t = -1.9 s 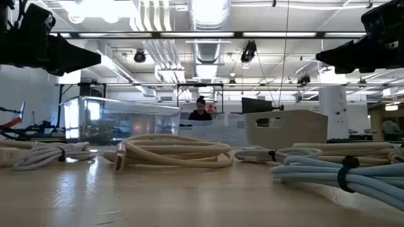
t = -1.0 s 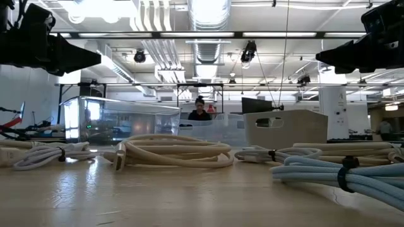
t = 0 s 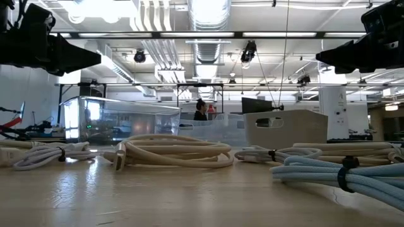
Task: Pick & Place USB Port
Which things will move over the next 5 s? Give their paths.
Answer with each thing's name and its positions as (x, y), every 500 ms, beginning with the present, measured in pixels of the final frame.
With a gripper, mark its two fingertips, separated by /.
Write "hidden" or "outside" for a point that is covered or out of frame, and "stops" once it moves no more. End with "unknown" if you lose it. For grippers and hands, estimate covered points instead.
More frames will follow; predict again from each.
robot's left gripper: (97, 63)/(97, 62) (97, 63)/(97, 62) (97, 63)/(97, 62) (97, 63)/(97, 62) (97, 63)/(97, 62) (97, 63)/(97, 62) (97, 63)/(97, 62) (97, 63)/(97, 62) (97, 64)/(97, 59) (97, 54)/(92, 47) (100, 33)/(93, 26)
robot's right gripper: (319, 57)/(317, 58) (320, 57)/(316, 58) (319, 57)/(317, 58) (320, 57)/(316, 58) (320, 57)/(317, 58) (320, 57)/(316, 58) (320, 57)/(317, 58) (320, 57)/(316, 58) (320, 57)/(317, 58) (314, 47)/(312, 51) (317, 5)/(311, 14)

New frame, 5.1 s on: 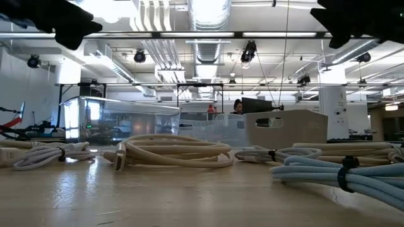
coiled cream cable: (8, 153) (8, 153) (8, 153) (12, 148) (16, 143) (28, 118) (59, 75) (107, 50) (110, 83) (105, 114) (104, 123)
robot's left gripper: (102, 33)/(95, 26) (80, 51)/(69, 40) (4, 98)/outside outside outside outside (61, 31)/(61, 31) (118, 26)/(118, 26) (116, 80)/(116, 81) (110, 109)/(110, 109) (114, 103)/(117, 107)
robot's right gripper: (315, 2)/(309, 12) (289, 7)/(284, 16) (268, 8)/(265, 16) (255, 5)/(253, 11) (245, 7)/(243, 10) (241, 3)/(240, 7) stops

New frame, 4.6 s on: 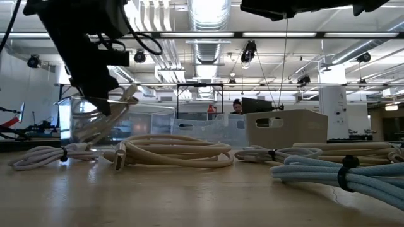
coiled cream cable: (104, 120) (104, 124) (103, 128) (103, 132) stops
coiled cream cable: hidden hidden hidden hidden hidden hidden hidden hidden hidden (42, 70) (114, 41)
robot's left gripper: (109, 109)/(110, 110) (118, 97)/(121, 102) (130, 88)/(134, 92) (121, 107)/(126, 111) (143, 73)/(146, 73) (107, 53)/(97, 43) outside outside outside (69, 70)/(68, 70) (130, 35)/(130, 35)

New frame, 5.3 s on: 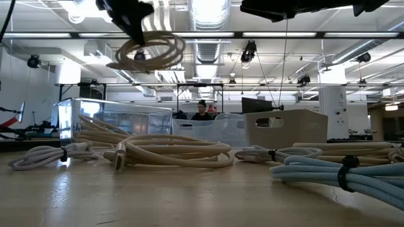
coiled cream cable: (150, 52) (138, 95) (134, 107) (129, 118) (127, 122) stops
coiled cream cable: (172, 152) (172, 152) (172, 152) (172, 152) (172, 152) (172, 152) (172, 152) (172, 152) (171, 152) (171, 153) (178, 136)
robot's left gripper: (139, 41)/(139, 41) (123, 78)/(124, 78) (115, 97)/(117, 98) (116, 95)/(122, 100) (136, 65)/(141, 69) (135, 54)/(139, 56) (134, 62)/(135, 63) (135, 55)/(129, 53) (130, 37)/(123, 35) stops
robot's right gripper: (241, 6)/(240, 10) (241, 6)/(240, 10) (241, 6)/(240, 10) (241, 7)/(240, 10) (241, 6)/(240, 10) (242, 12)/(241, 19) (227, 40)/(226, 46) (197, 82)/(198, 86) (173, 131)/(175, 131) (173, 154)/(175, 151) (185, 147)/(185, 146)

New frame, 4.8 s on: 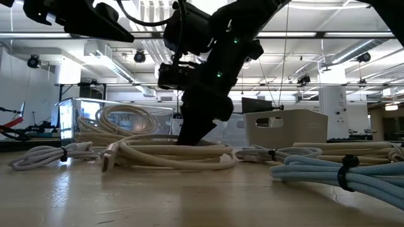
coiled cream cable: (172, 154) (189, 108) (204, 77) (210, 99) (215, 123) (217, 130) (216, 134) stops
robot's right gripper: (177, 154)/(177, 154) (187, 115)/(187, 115) (217, 60)/(217, 59) (225, 92)/(225, 92) (226, 108)/(228, 106) (222, 91)/(227, 86) (217, 76)/(222, 74) (276, 85)/(279, 83) (340, 115)/(344, 111) (358, 127)/(364, 124) (360, 159)/(370, 158)

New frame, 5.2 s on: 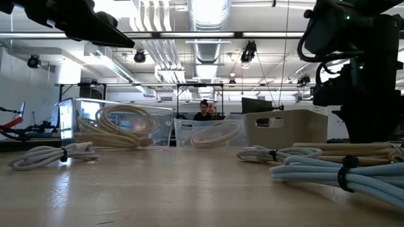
coiled cream cable: (348, 154) (347, 155) (307, 102) (244, 58) (226, 67) (211, 78) (207, 95) (203, 112) (209, 123) (211, 127) (211, 127)
robot's right gripper: (357, 164)/(366, 163) (351, 158)/(353, 158) (300, 116)/(301, 117) (241, 60)/(242, 60) (229, 47)/(231, 47) (225, 72)/(227, 72) (224, 95)/(226, 94) (218, 104)/(220, 103) (218, 106)/(222, 105) (212, 102)/(218, 100) (202, 90)/(209, 91)

